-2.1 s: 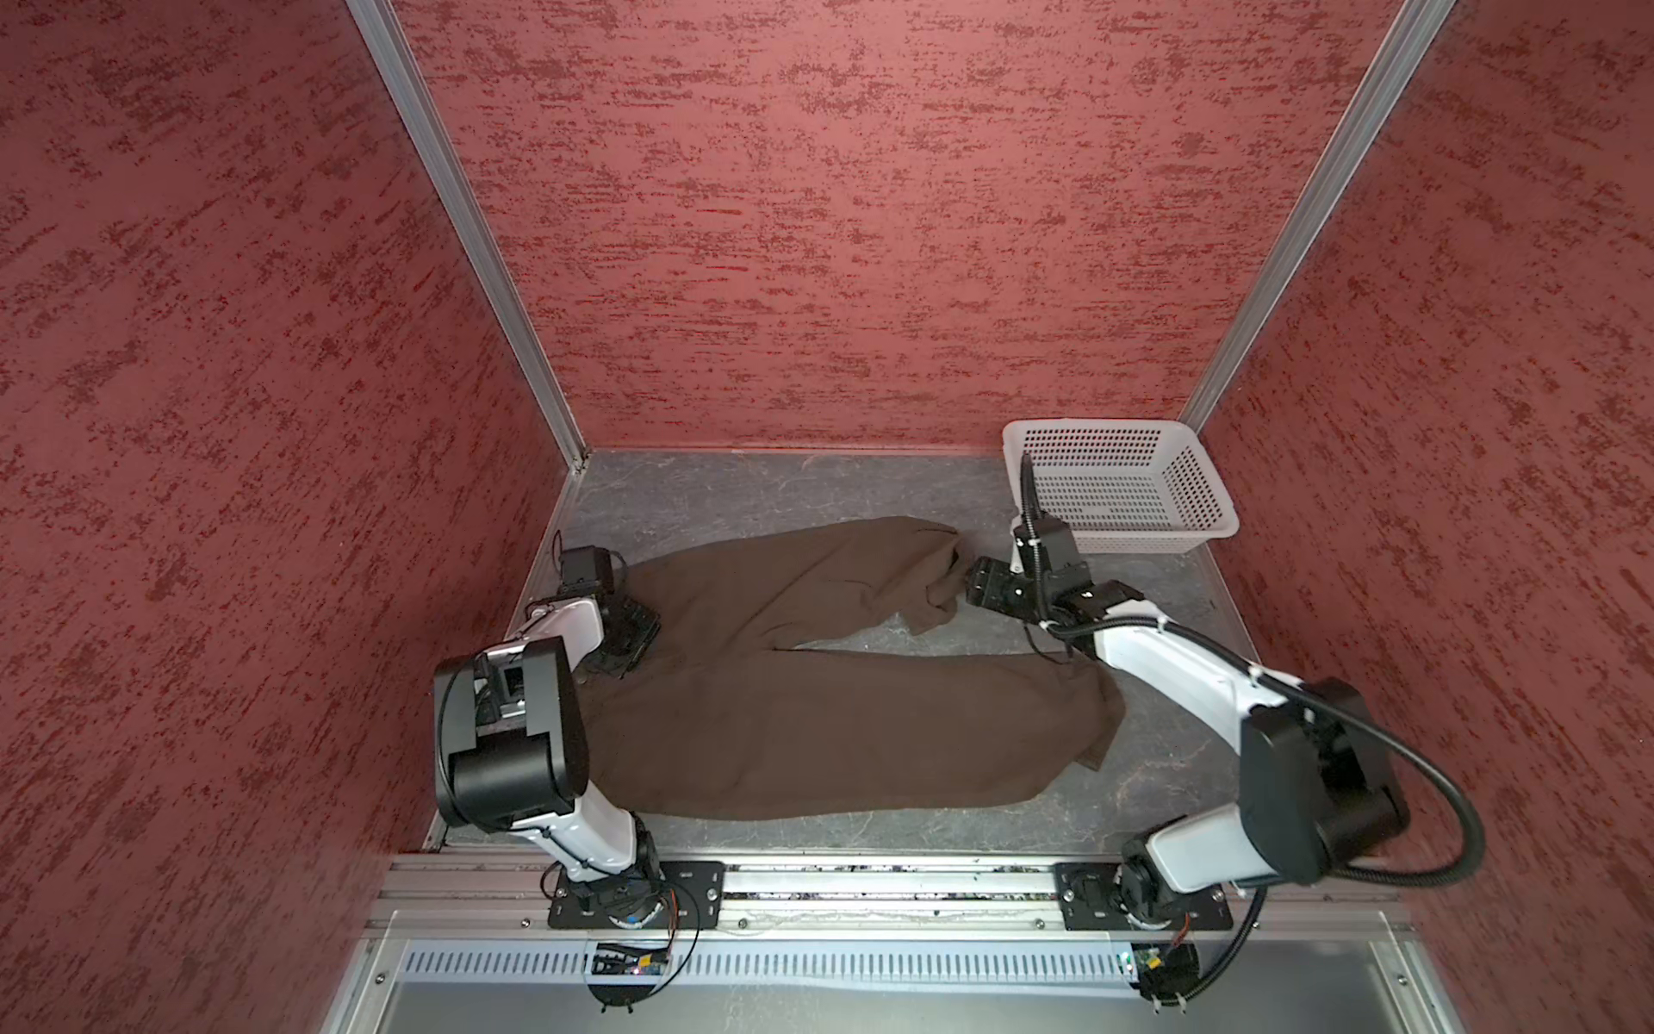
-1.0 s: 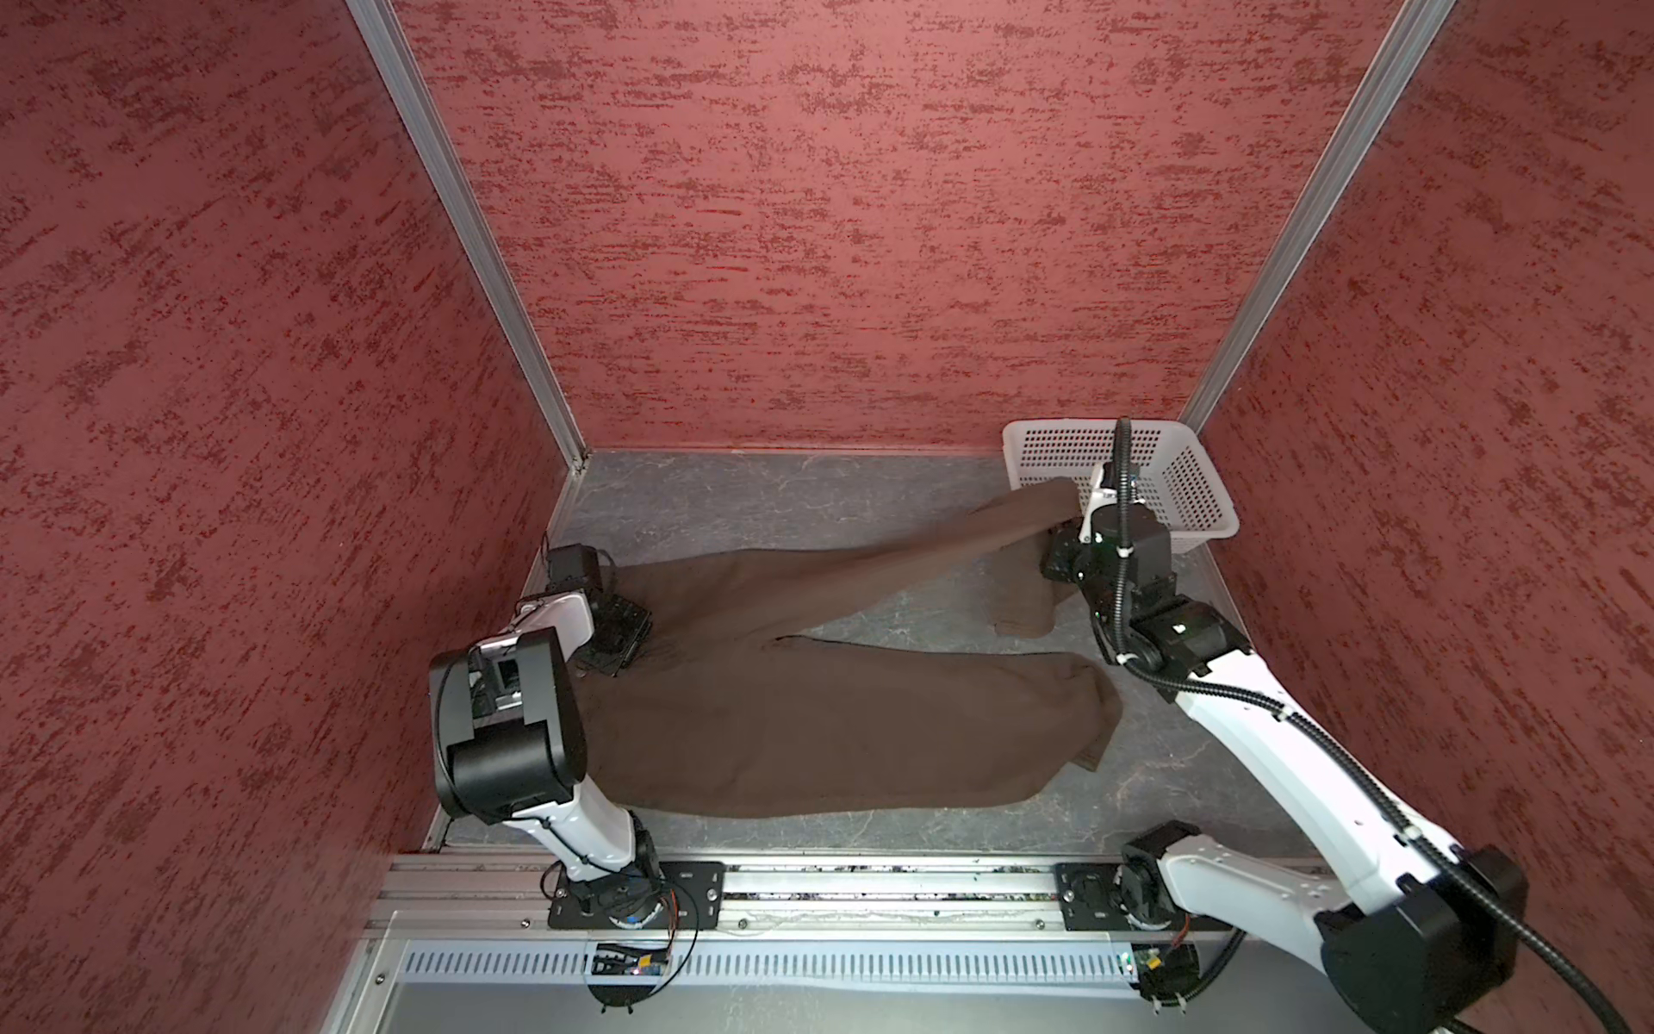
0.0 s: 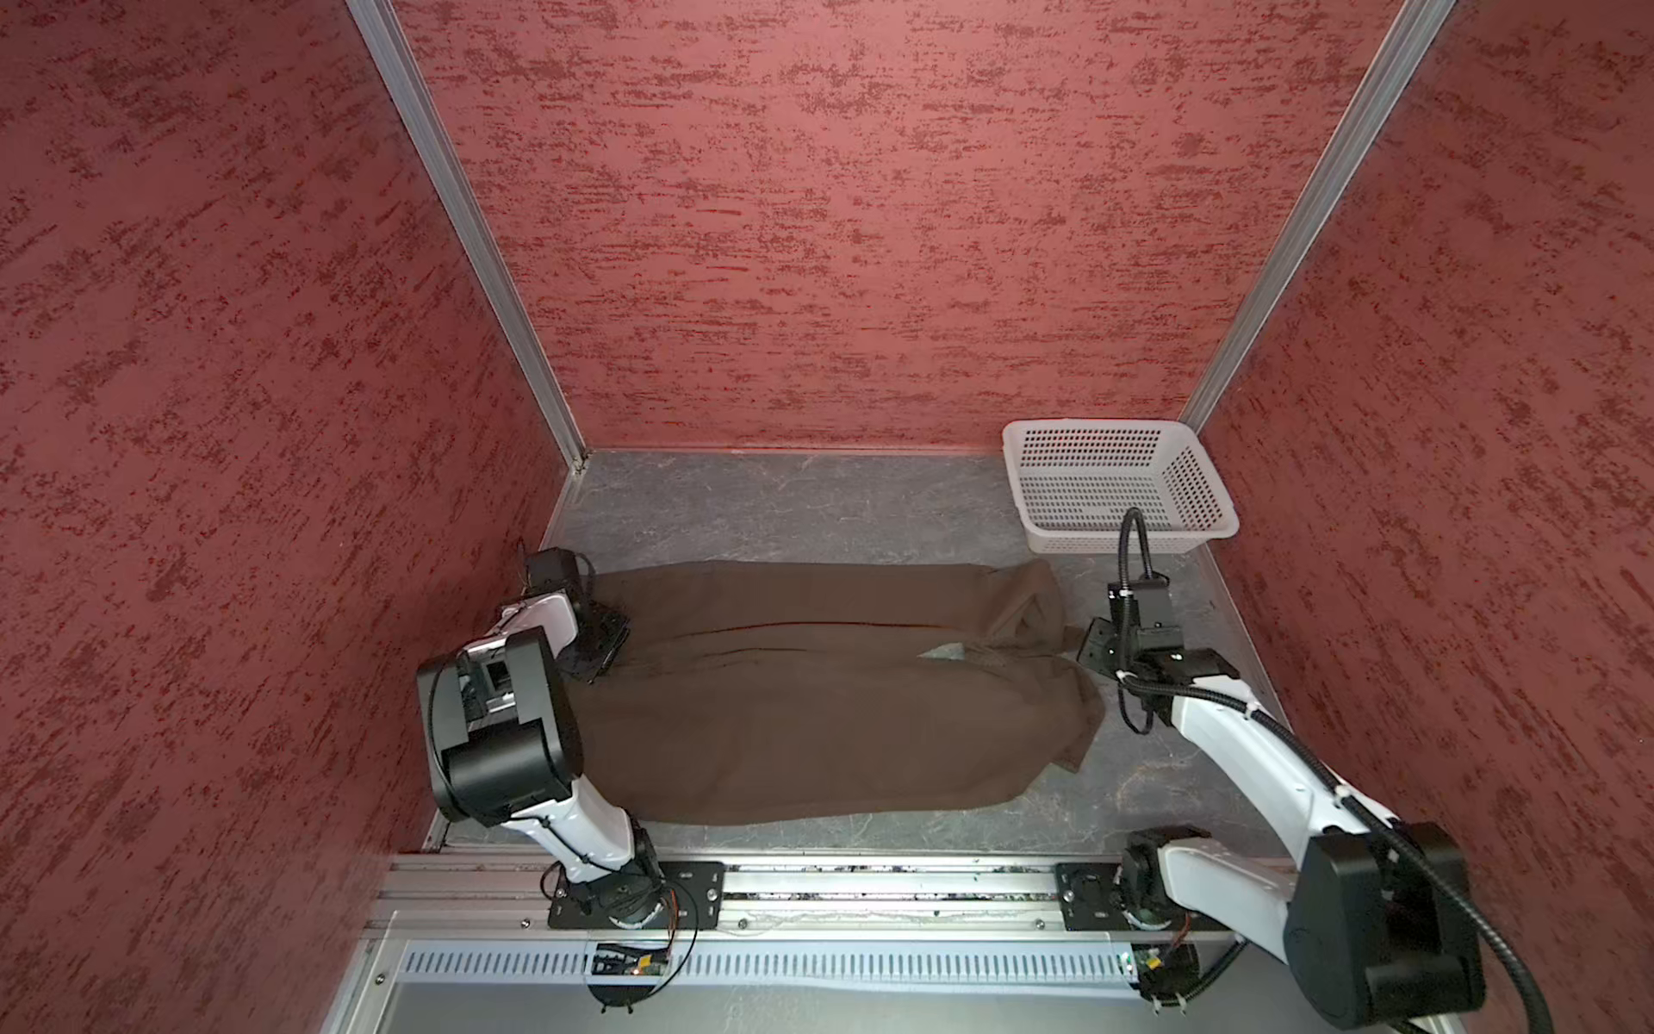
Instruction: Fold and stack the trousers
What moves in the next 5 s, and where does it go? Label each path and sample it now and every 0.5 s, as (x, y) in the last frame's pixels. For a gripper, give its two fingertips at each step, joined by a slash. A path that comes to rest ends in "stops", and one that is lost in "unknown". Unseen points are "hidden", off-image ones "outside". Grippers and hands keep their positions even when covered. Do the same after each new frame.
robot's left gripper: (609, 661)/(618, 645) (610, 660)/(619, 645) (610, 660)/(619, 645) (611, 659)/(620, 644) (612, 658)/(621, 643) (608, 658)/(614, 646) (614, 619)/(625, 605) (667, 617)/(680, 606) stops
robot's right gripper: (1092, 638)/(1124, 653) (1077, 626)/(1105, 655) (1070, 625)/(1071, 626) (1127, 525)/(1128, 526) (1188, 589)/(1189, 590) (1197, 693)/(1206, 715) (1180, 635)/(1181, 636) (1205, 615)/(1213, 623) (1162, 636)/(1168, 642) (1148, 612)/(1158, 623) (1155, 583)/(1166, 598)

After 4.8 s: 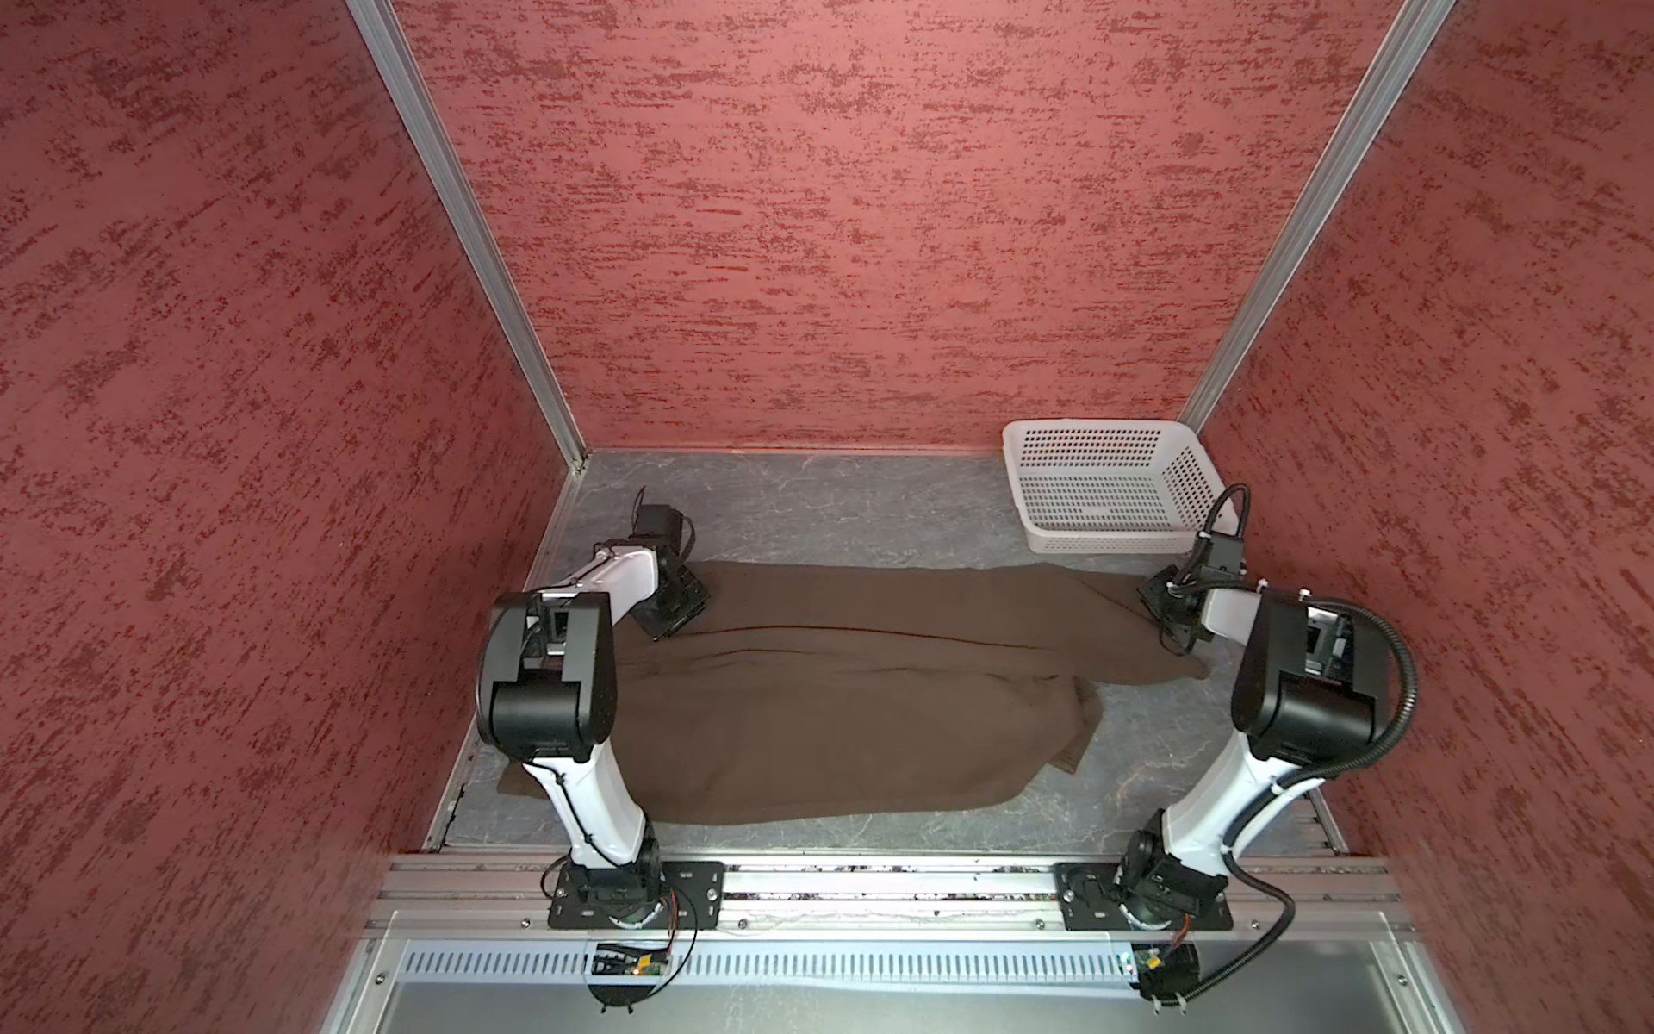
robot's left gripper: (678, 626)/(691, 615) (671, 617)/(685, 604) (660, 621)/(677, 606) (659, 682)/(675, 665) (654, 688)/(669, 670) (652, 689)/(666, 671) (649, 689)/(662, 672) stops
robot's right gripper: (1151, 594)/(1164, 610) (1162, 575)/(1169, 589) (1155, 603)/(1163, 619) (1109, 690)/(1130, 717) (1087, 700)/(1090, 704) (1140, 622)/(1142, 624) (1141, 618)/(1167, 639) (1130, 708)/(1131, 708) (1107, 716)/(1116, 724) (1098, 694)/(1118, 711) (1115, 703)/(1116, 704)

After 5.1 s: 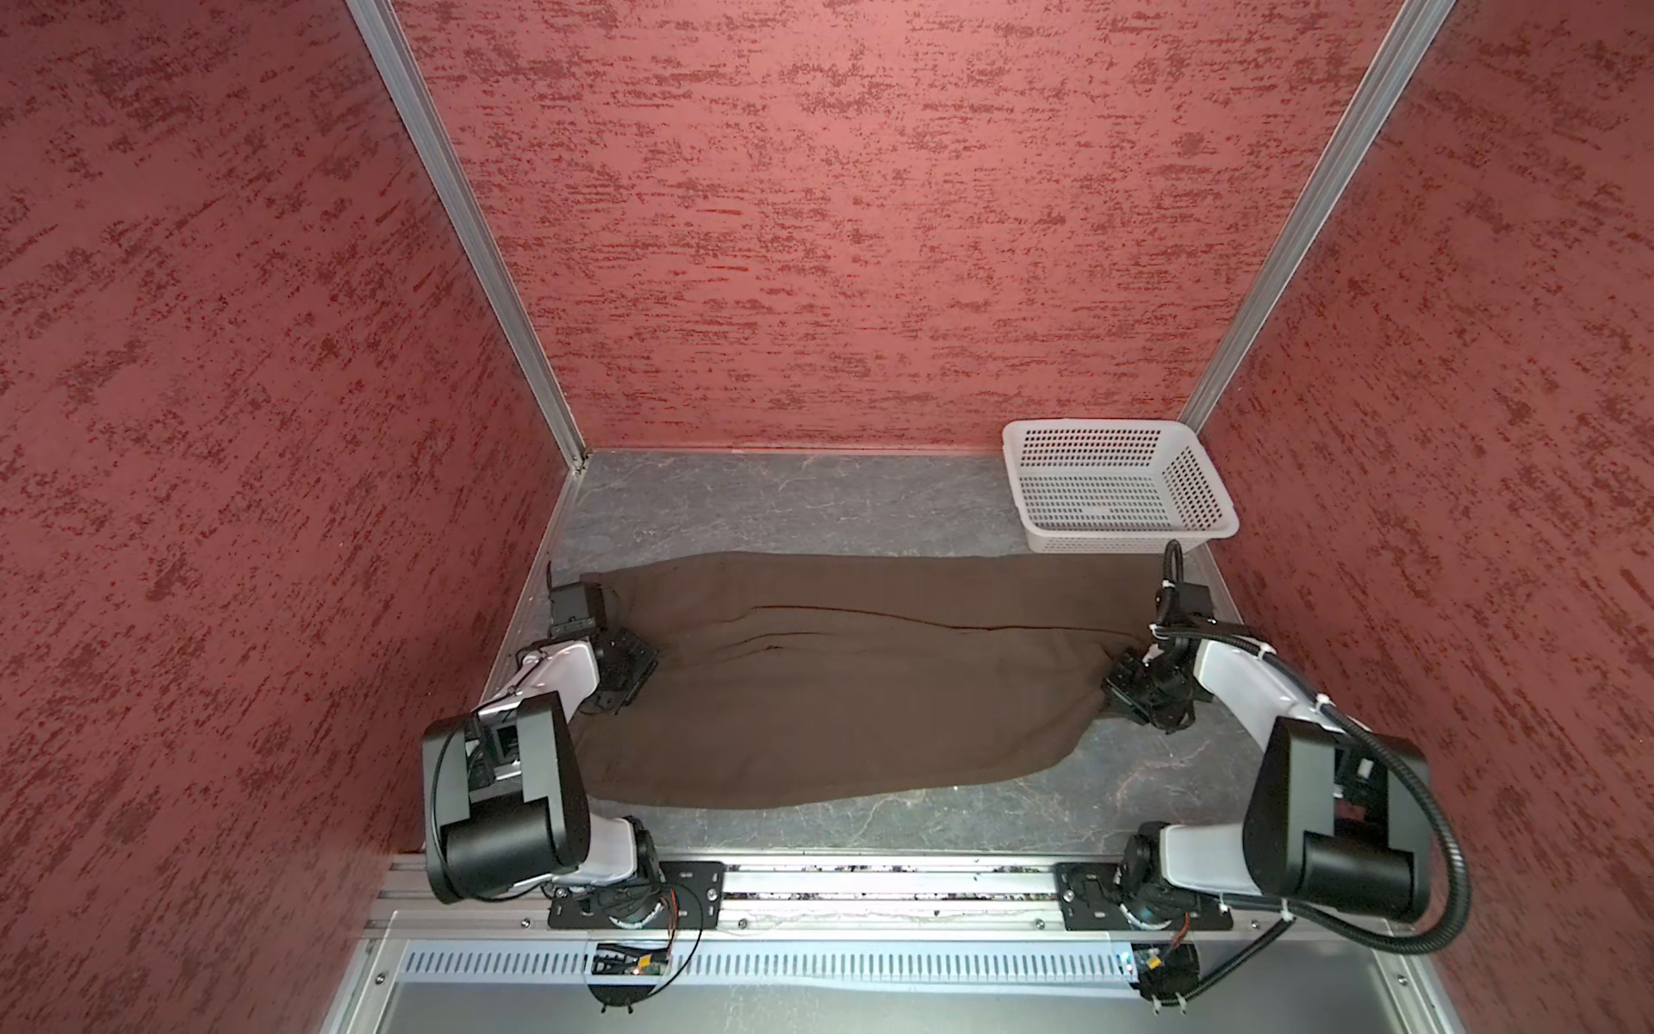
robot's left gripper: (641, 680)/(650, 668) (641, 680)/(650, 668) (640, 680)/(648, 668) (639, 679)/(647, 666) (635, 679)/(642, 668) (590, 696)/(596, 683) (624, 683)/(634, 670) (638, 726)/(650, 713) (608, 705)/(615, 694) (619, 677)/(627, 667) (630, 652)/(641, 640)
robot's right gripper: (1112, 706)/(1116, 709) (1104, 702)/(1111, 708) (1144, 652)/(1146, 652) (1242, 669)/(1244, 670) (1263, 659)/(1264, 660) (1251, 696)/(1252, 697) (1234, 679)/(1255, 712) (1172, 663)/(1175, 665) (1151, 670)/(1159, 676) (1133, 680)/(1134, 681) (1118, 690)/(1119, 690)

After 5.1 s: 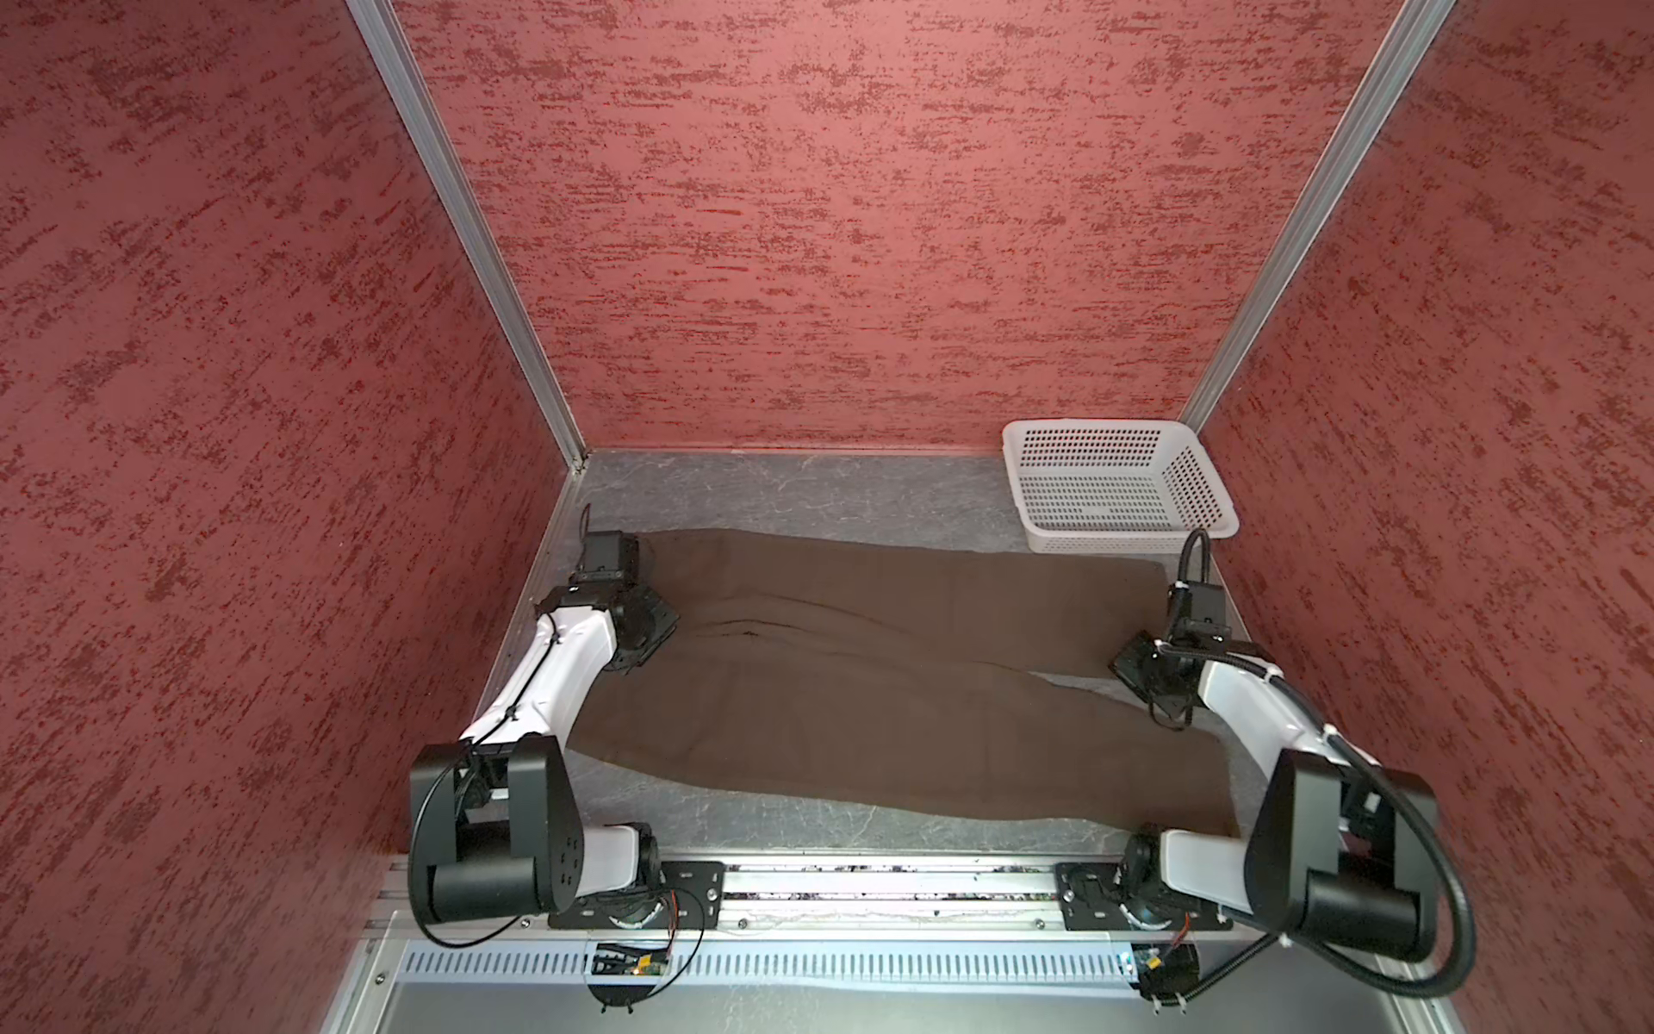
robot's left gripper: (653, 642)/(664, 630) (810, 618)/(818, 615) (899, 647)/(907, 646) (909, 654)/(918, 653) (907, 659)/(917, 657) (903, 657)/(914, 655) (968, 650)/(982, 651) (972, 668)/(986, 670) (959, 668)/(973, 669) (948, 677)/(962, 678) (938, 675)/(952, 675)
robot's right gripper: (1127, 676)/(1128, 677) (1193, 654)/(1235, 712) (1188, 707)/(1201, 750) (1227, 696)/(1227, 697) (1216, 714)/(1230, 767) (1189, 707)/(1189, 708) (1212, 695)/(1217, 712) (1205, 709)/(1223, 769) (1210, 720)/(1210, 722) (1241, 722)/(1243, 728) (1221, 706)/(1236, 761)

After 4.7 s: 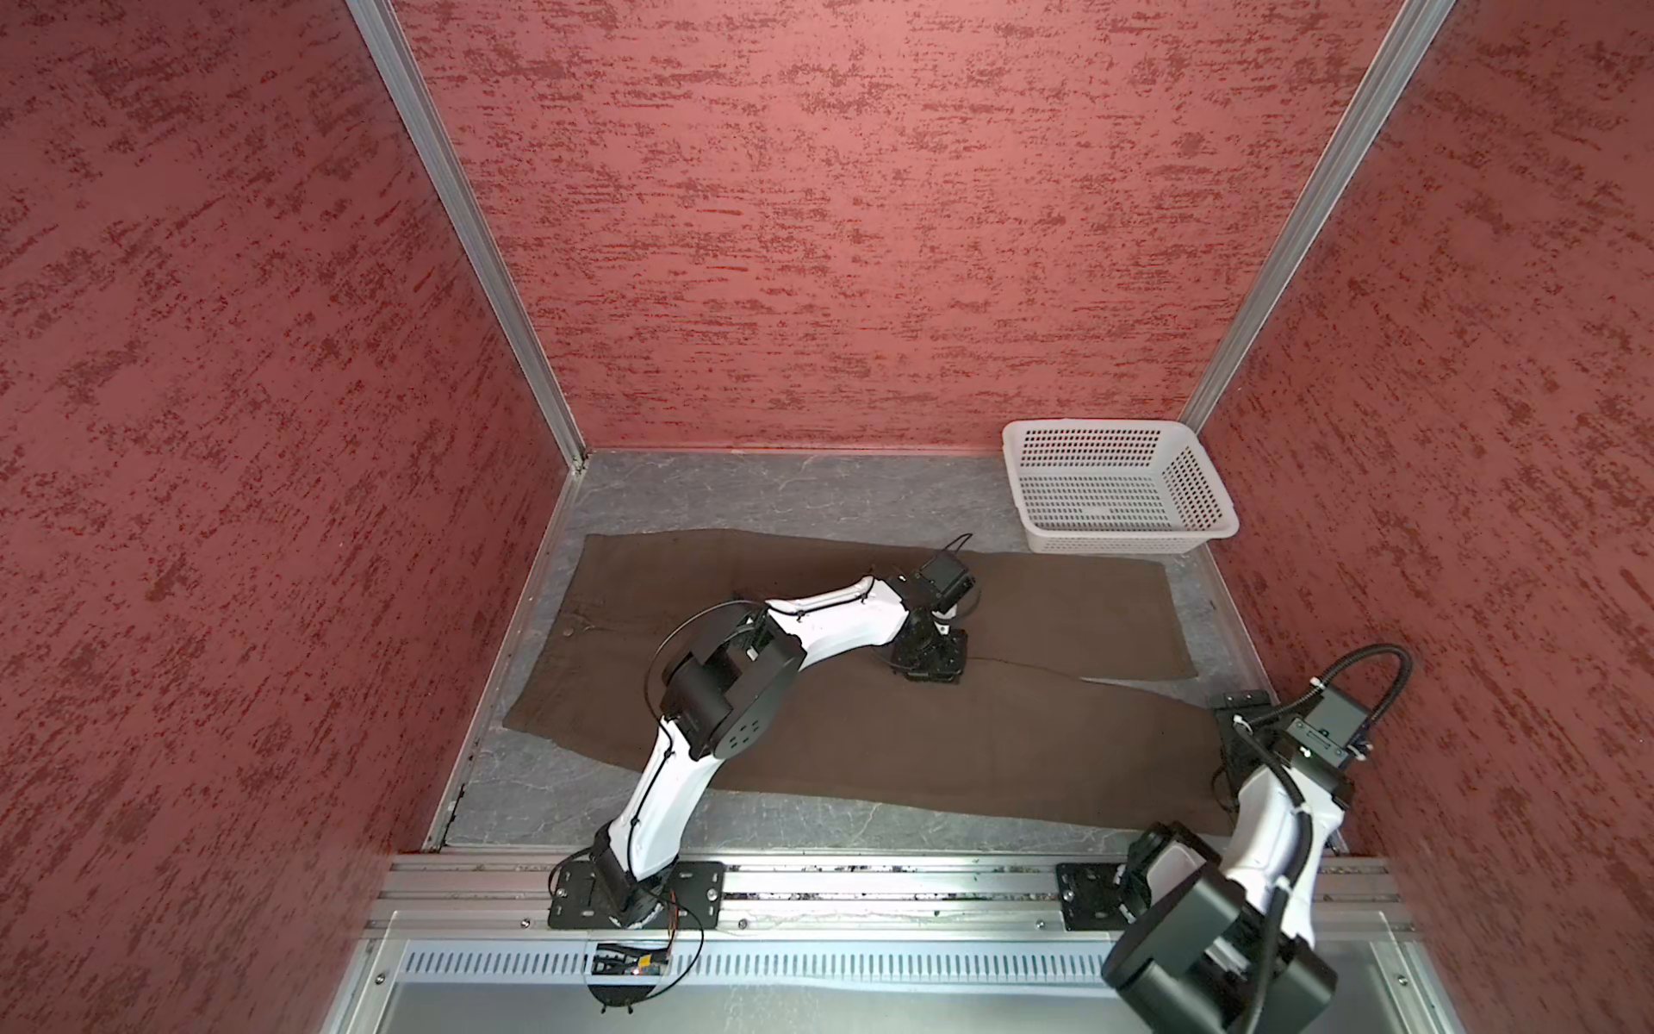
robot's left gripper: (943, 680)/(957, 680) (940, 674)/(955, 674) (951, 667)/(966, 667) (952, 672)/(967, 671) (950, 677)/(965, 677) (945, 683)/(960, 682) (812, 604)/(829, 598) (666, 663)/(691, 638) (637, 652)/(660, 619) (631, 658)/(652, 623) (658, 655)/(679, 621)
robot's right gripper: (1223, 705)/(1242, 770) (1229, 724)/(1229, 726) (1225, 708)/(1236, 741) (1194, 709)/(1195, 710) (1268, 680)/(1269, 682) (1218, 690)/(1245, 751) (1208, 704)/(1214, 720) (1169, 704)/(1179, 722) (1170, 682)/(1187, 709) (1164, 687)/(1196, 736) (1211, 736)/(1233, 810)

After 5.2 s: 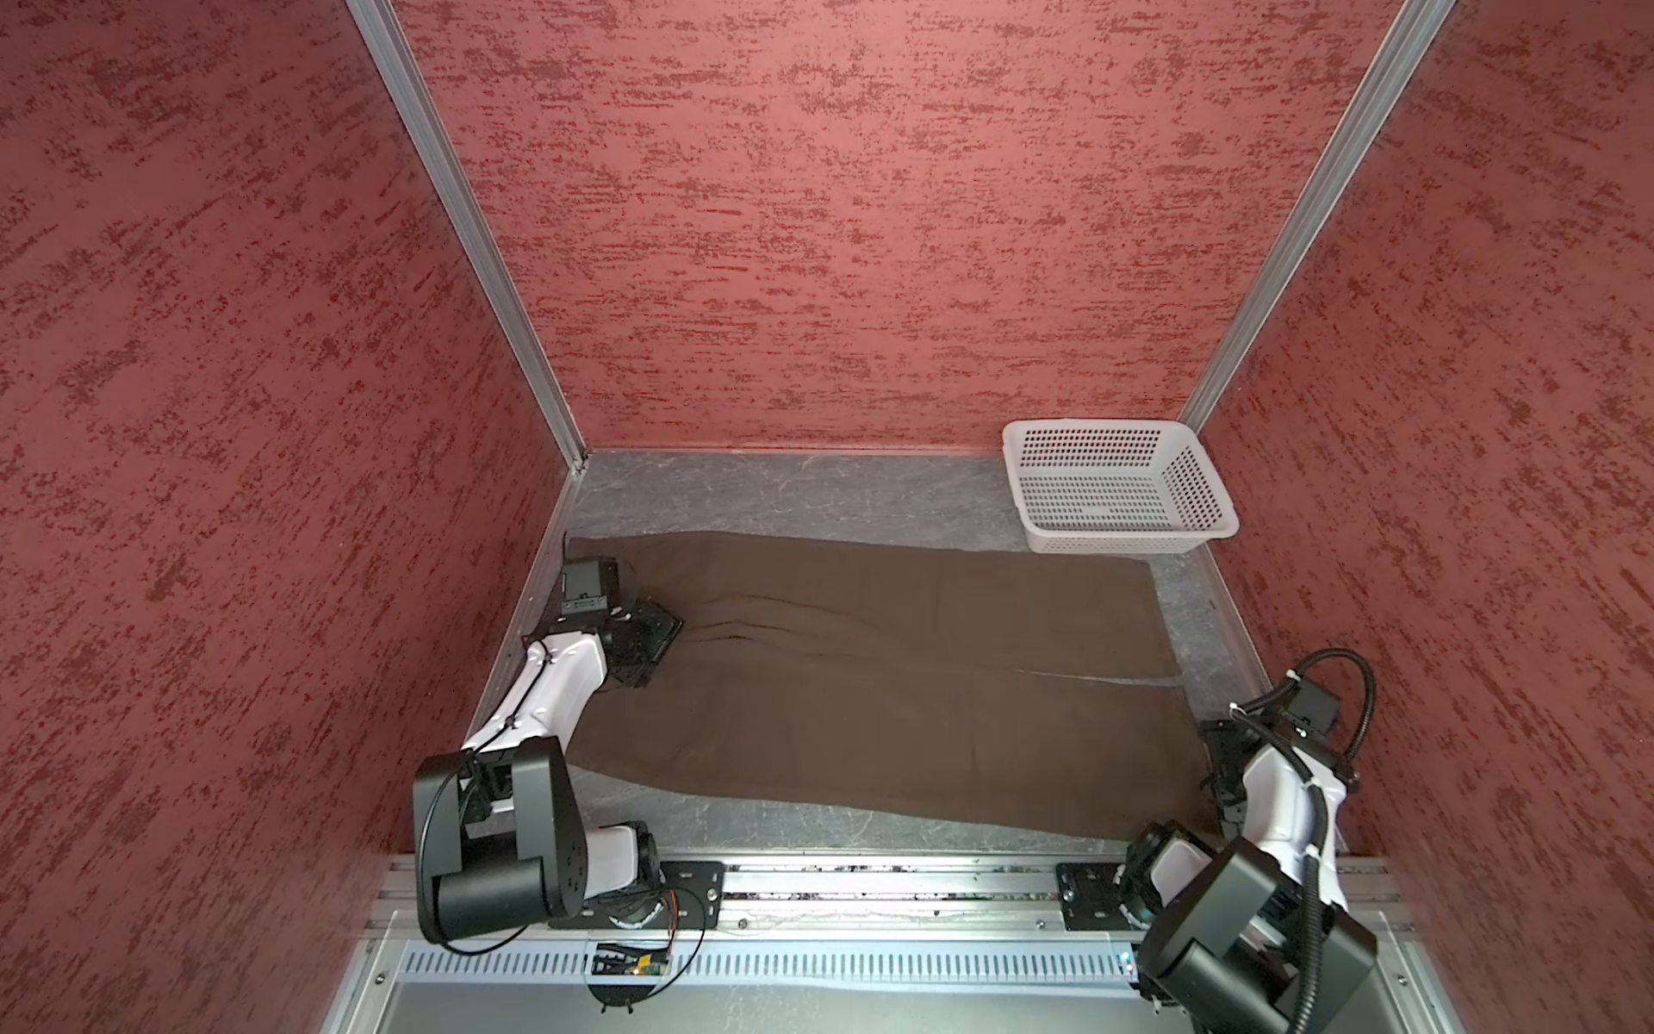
robot's left gripper: (661, 658)/(682, 625) (676, 665)/(697, 632) (682, 663)/(703, 630) (672, 661)/(694, 628) (623, 687)/(641, 650) (632, 702)/(653, 657) (635, 694)/(655, 650) (641, 694)/(660, 651) (644, 688)/(658, 655) (578, 714)/(599, 657) (565, 772)/(574, 722)
robot's right gripper: (1218, 750)/(1236, 823) (1221, 761)/(1227, 832) (1207, 779)/(1208, 796) (1211, 765)/(1211, 765) (1218, 735)/(1219, 768) (1197, 750)/(1198, 824) (1211, 742)/(1212, 817) (1203, 766)/(1204, 840) (1207, 793)/(1207, 796) (1204, 768)/(1204, 770) (1196, 758)/(1196, 761)

